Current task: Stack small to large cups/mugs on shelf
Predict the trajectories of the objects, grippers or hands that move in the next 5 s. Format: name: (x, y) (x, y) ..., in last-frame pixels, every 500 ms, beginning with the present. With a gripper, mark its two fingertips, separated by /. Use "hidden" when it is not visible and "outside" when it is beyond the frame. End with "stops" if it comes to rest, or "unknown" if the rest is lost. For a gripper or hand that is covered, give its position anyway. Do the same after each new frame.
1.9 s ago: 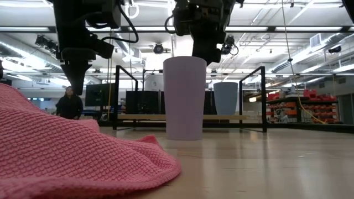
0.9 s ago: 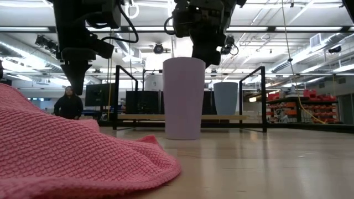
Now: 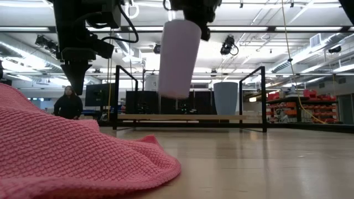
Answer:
lavender plastic cup: (179, 58) (183, 51) (183, 66) (186, 83) (188, 93) stops
robot's left gripper: (79, 95)/(80, 95) (82, 95)/(82, 95) (87, 95)/(87, 95) (89, 95)/(89, 95) (89, 95)/(89, 95) (89, 95)/(89, 95) (89, 95)/(89, 95) (89, 95)/(89, 95) (86, 95)/(86, 95) (69, 70)/(69, 70) (33, 30)/(33, 29)
robot's right gripper: (183, 46)/(183, 46) (191, 41)/(192, 41) (190, 55)/(190, 55) (189, 73)/(189, 73) (192, 79)/(192, 79) (191, 79)/(192, 79) (191, 79)/(193, 79) (195, 63)/(197, 64) (208, 11)/(210, 14) outside (254, 34)/(254, 37)

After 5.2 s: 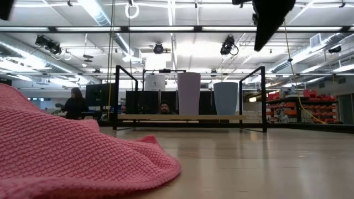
robot's left gripper: (2, 18)/(2, 18) outside outside outside outside outside outside outside outside outside outside
robot's right gripper: (258, 51)/(258, 52) (263, 69)/(262, 70) (251, 64)/(251, 66) (249, 62)/(249, 65) stops

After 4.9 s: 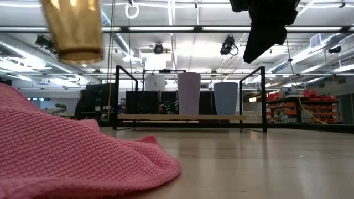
amber faceted tumbler: (72, 8) (119, 36) (133, 61) (143, 78) (146, 82) (148, 85) (149, 88) (149, 90) stops
robot's left gripper: outside (111, 19)/(111, 19) (125, 56)/(126, 56) (139, 58)/(139, 58) (142, 62)/(142, 62) (144, 65)/(145, 65) (144, 65)/(145, 64) (143, 65)/(145, 63) (141, 60)/(144, 57) (120, 39)/(123, 37) (110, 29)/(112, 27)
robot's right gripper: (247, 61)/(248, 64) (246, 62)/(247, 64) (246, 61)/(247, 64) (246, 61)/(247, 64) (246, 61)/(247, 64) (246, 61)/(246, 63) (246, 61)/(246, 63) (246, 61)/(246, 63) (245, 61)/(246, 63) (234, 58)/(236, 61) (199, 22)/(201, 26)

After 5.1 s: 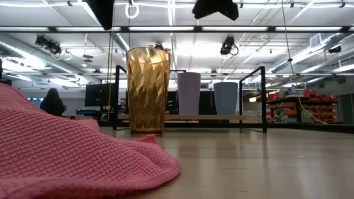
amber faceted tumbler: (148, 91) (148, 91) (148, 91) (148, 91) (148, 91) (148, 90) (147, 95) (144, 112) (140, 116) (135, 117) (121, 117)
robot's left gripper: (108, 31)/(110, 30) (86, 62)/(88, 62) (84, 77)/(85, 77) (98, 80)/(99, 79) (131, 34)/(131, 31) (142, 54)/(145, 49) (140, 68)/(143, 63) (114, 75)/(117, 72) (116, 83)/(119, 80) (117, 101)/(120, 98) (115, 101)/(118, 97)
robot's right gripper: (194, 16)/(196, 20) (186, 19)/(188, 24) (173, 46)/(175, 50) (170, 62)/(172, 65) (194, 65)/(196, 68) (208, 64)/(209, 67) (210, 64)/(211, 66) (218, 83)/(219, 87) (205, 93)/(205, 97) (197, 89)/(197, 93) (185, 100)/(186, 102)

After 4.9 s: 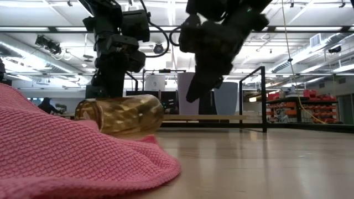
amber faceted tumbler: (122, 117) (120, 117) (119, 117) (121, 117) (122, 117) (123, 117) (121, 116) (116, 115) (114, 115) (120, 110) (129, 96)
pink textured cloth: (75, 149) (75, 149) (75, 149) (75, 149) (75, 149) (75, 149) (72, 151) (69, 153) stops
robot's left gripper: (116, 101)/(119, 97) (110, 101)/(113, 98) (114, 99)/(116, 95) (116, 97)/(117, 93) (117, 96)/(118, 92) (119, 93)/(120, 89) (121, 92)/(122, 88) (122, 92)/(123, 88) (121, 89)/(122, 86) (121, 67)/(122, 64) (109, 65)/(110, 63)
robot's right gripper: (189, 100)/(190, 102) (168, 83)/(169, 87) (166, 92)/(167, 96) (164, 98)/(164, 101) (162, 94)/(162, 98) (162, 99)/(162, 104) (159, 91)/(158, 96) (157, 95)/(157, 96) (156, 99)/(156, 99) (157, 94)/(157, 94) (162, 72)/(162, 72)

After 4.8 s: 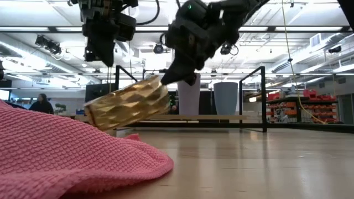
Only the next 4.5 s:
amber faceted tumbler: (129, 103) (130, 84) (154, 90) (173, 94) (176, 92) (179, 90) (180, 91) (182, 93) stops
robot's left gripper: (110, 66)/(111, 64) (103, 67)/(104, 65) (100, 68)/(101, 67) (112, 65)/(112, 64) (121, 65)/(121, 64) (126, 65)/(127, 64) (130, 71)/(131, 70) (129, 72)/(130, 70) (130, 72)/(131, 70) (145, 69)/(147, 64)
robot's right gripper: (163, 83)/(163, 83) (161, 57)/(161, 57) (182, 62)/(182, 62) (192, 62)/(192, 62) (195, 62)/(195, 62) (188, 48)/(188, 48) (188, 60)/(188, 60) (188, 59)/(188, 59) (186, 57)/(185, 57) (207, 18)/(207, 21)

